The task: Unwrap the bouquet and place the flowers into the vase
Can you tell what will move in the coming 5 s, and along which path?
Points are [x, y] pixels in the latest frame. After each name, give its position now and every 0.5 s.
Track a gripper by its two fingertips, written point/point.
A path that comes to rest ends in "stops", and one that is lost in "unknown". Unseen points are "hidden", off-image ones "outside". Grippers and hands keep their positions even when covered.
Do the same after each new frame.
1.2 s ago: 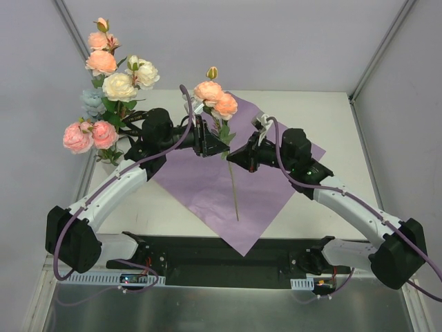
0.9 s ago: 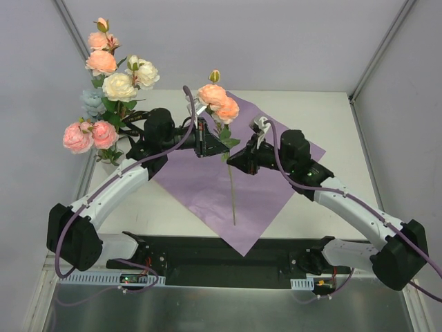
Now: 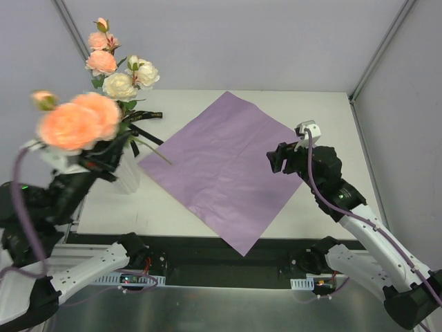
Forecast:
peach rose stem with yellowish bud: [93, 126] [25, 152] [30, 125] [25, 111] [29, 119] [41, 123] [45, 124] [44, 130] [55, 127] [77, 137] [83, 141]
pink rose stem: hidden [95, 141] [95, 141] [95, 141] [95, 141] [99, 141] [101, 142] [101, 140] [102, 140] [106, 138] [109, 138]
robot's left gripper: [127, 130]/[129, 131] [22, 150]/[24, 150] [46, 134]/[48, 133] [38, 111]/[40, 111] [43, 124]/[44, 123] [56, 127]/[58, 127] [63, 129]/[65, 129] [49, 136]/[80, 126] [60, 134]/[75, 130] [73, 137]/[75, 136] [82, 144]/[84, 143]

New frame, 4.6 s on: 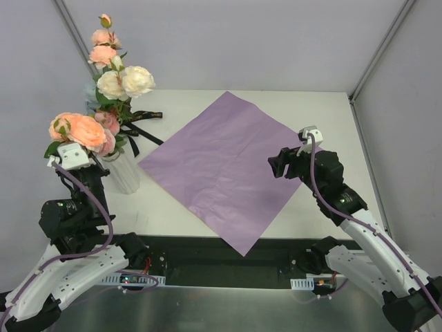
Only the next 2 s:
peach rose stem with yellowish bud: [83, 140] [84, 142] [90, 144] [82, 157] [74, 171]
cream rose stem: [124, 92] [129, 84] stops
tall peach rose stem: [108, 64] [95, 66] stops
robot's left gripper: [81, 141]/[83, 141] [83, 144]/[85, 144] [73, 154]/[98, 147] [59, 162]/[90, 159] [42, 170]/[69, 183]

